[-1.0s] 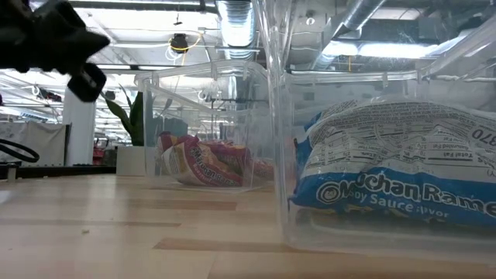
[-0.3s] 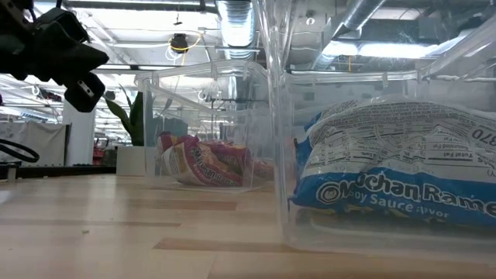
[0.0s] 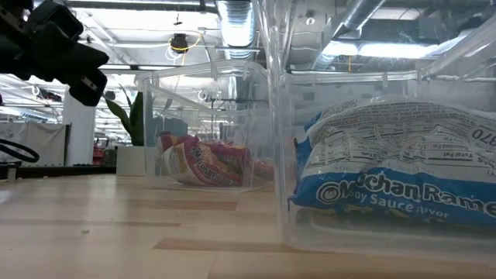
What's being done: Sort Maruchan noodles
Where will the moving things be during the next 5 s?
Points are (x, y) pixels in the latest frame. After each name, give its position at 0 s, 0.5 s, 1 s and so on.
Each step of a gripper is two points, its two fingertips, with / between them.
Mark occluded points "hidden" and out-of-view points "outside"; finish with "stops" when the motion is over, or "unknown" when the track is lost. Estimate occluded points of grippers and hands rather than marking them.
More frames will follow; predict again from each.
robot's left gripper: (103, 60)/(103, 60) (105, 32)/(105, 32) (104, 32)/(104, 32) (103, 59)/(103, 59) stops
robot's right gripper: outside outside outside (396, 0)/(396, 1) (405, 25)/(405, 25) (399, 87)/(398, 87) (402, 89)/(399, 92) stops

